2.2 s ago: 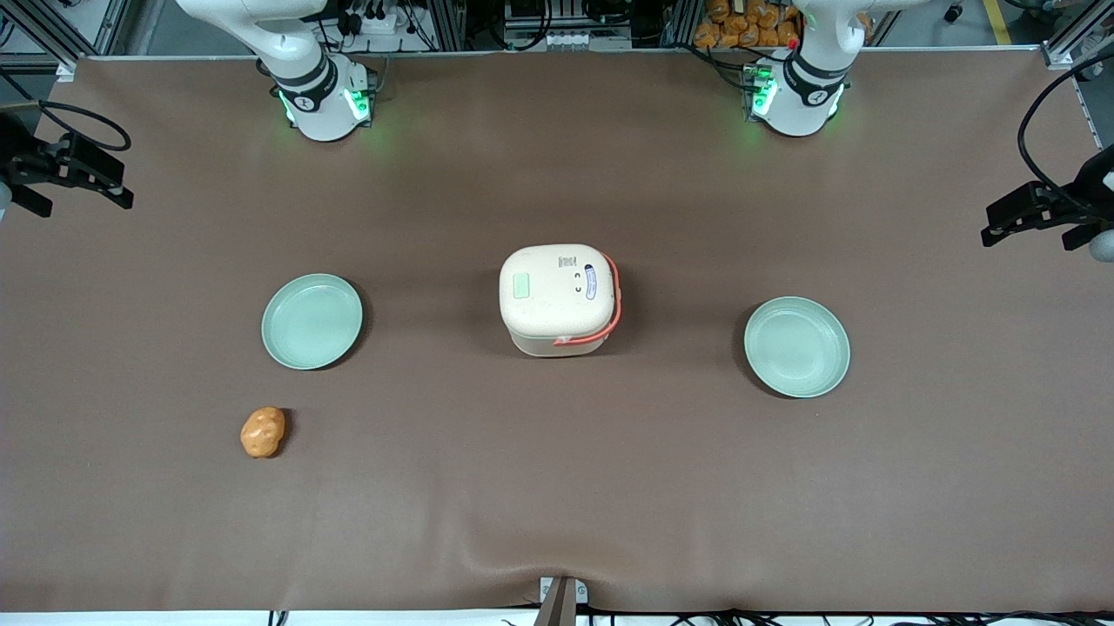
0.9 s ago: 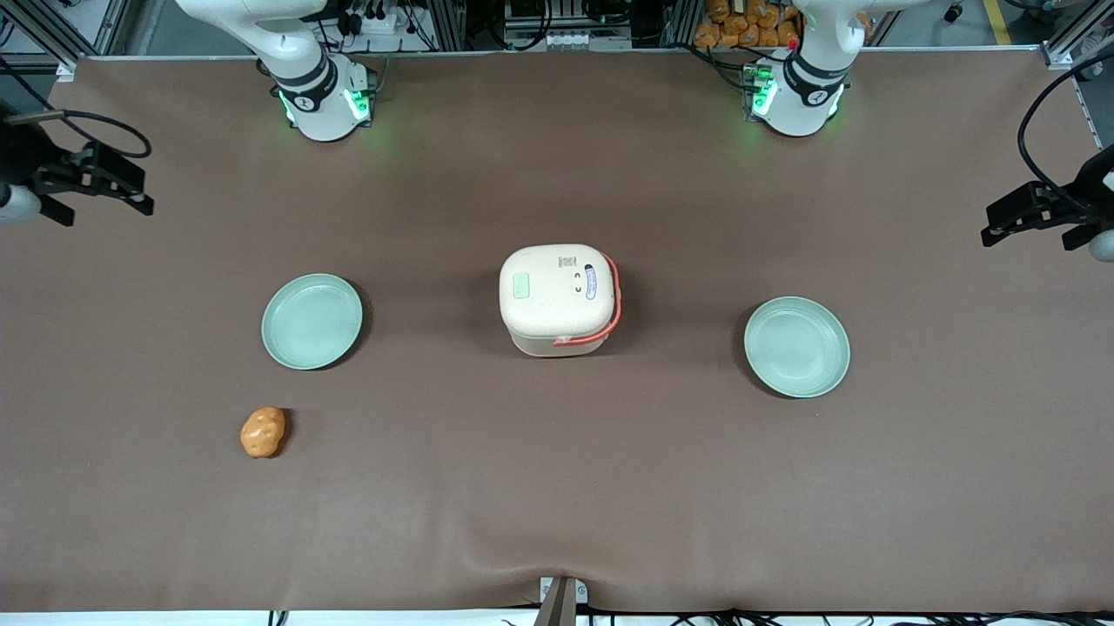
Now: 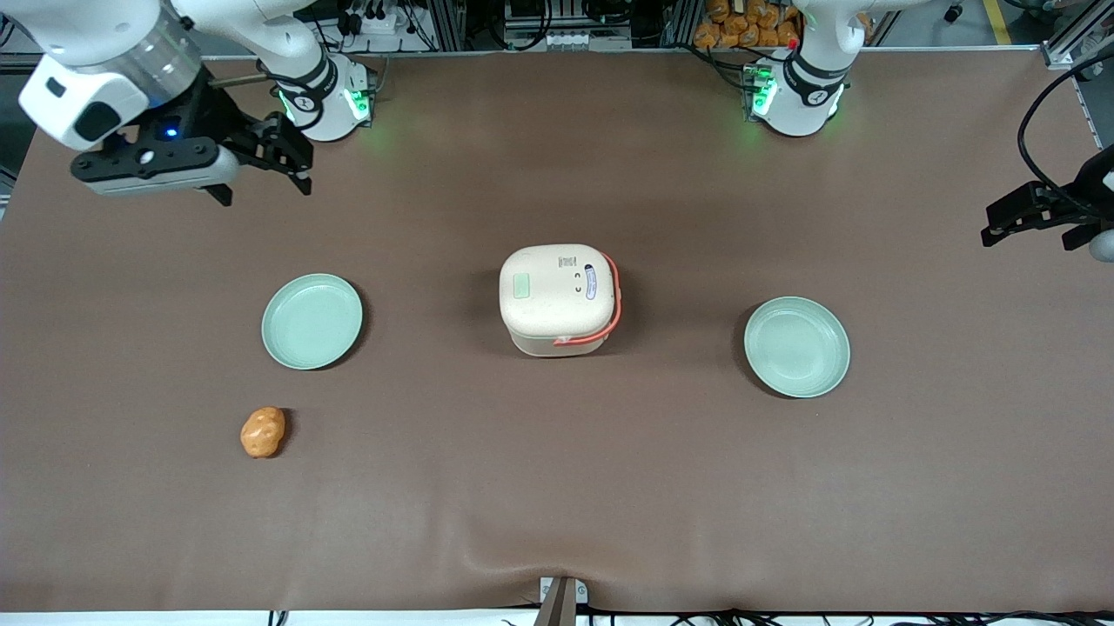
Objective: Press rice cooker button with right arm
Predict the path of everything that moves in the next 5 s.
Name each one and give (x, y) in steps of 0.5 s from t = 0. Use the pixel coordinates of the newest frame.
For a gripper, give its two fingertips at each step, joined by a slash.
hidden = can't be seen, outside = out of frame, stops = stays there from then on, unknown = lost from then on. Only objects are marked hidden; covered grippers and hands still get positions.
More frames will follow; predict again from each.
gripper: (235, 199)/(309, 189) (297, 198)/(369, 191) (355, 204)/(424, 201) (434, 230)/(481, 229) (507, 250)/(522, 250) (519, 260)/(525, 260) (519, 264)/(524, 264) (520, 266)/(525, 266) (522, 271)/(527, 271) (523, 279)/(529, 280) (516, 285)/(521, 285)

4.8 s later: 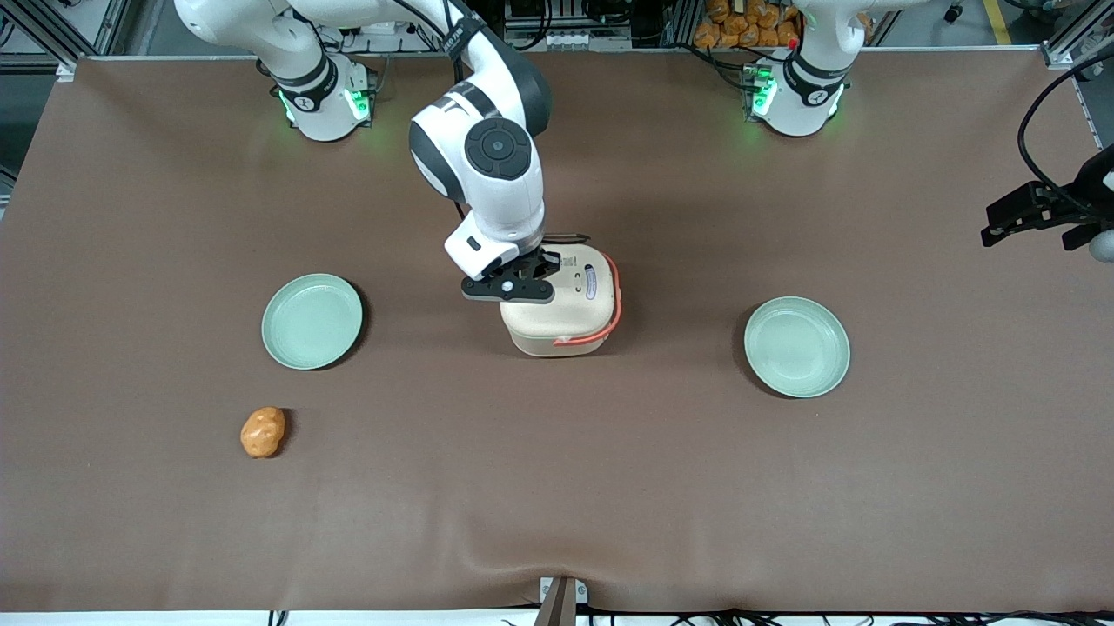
gripper: (518, 284)/(524, 284) (514, 286)/(519, 286) (515, 288)/(520, 288) (516, 289)/(521, 289) (518, 290)/(523, 290) (518, 290)/(524, 291) (497, 278)/(509, 279) (409, 251)/(449, 249) (291, 226)/(363, 219) (174, 228)/(249, 218) (79, 235)/(155, 230)

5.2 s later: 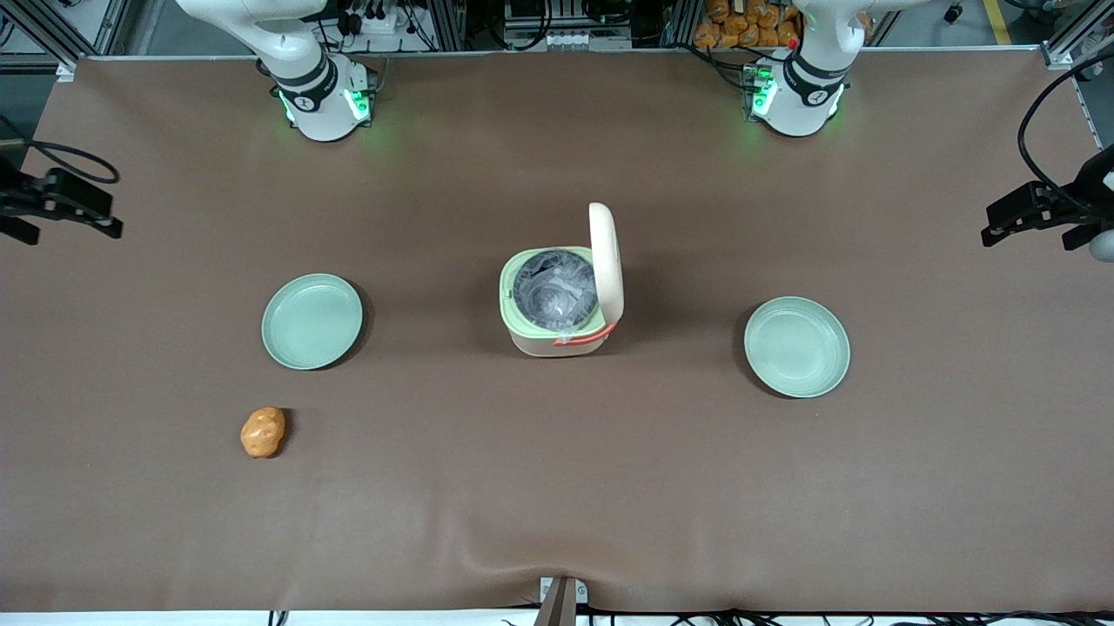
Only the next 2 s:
gripper: (43, 237)/(120, 231) outside/(68, 210) (3, 226)/(80, 218) (28, 235)/(103, 225) (53, 220)/(127, 210)

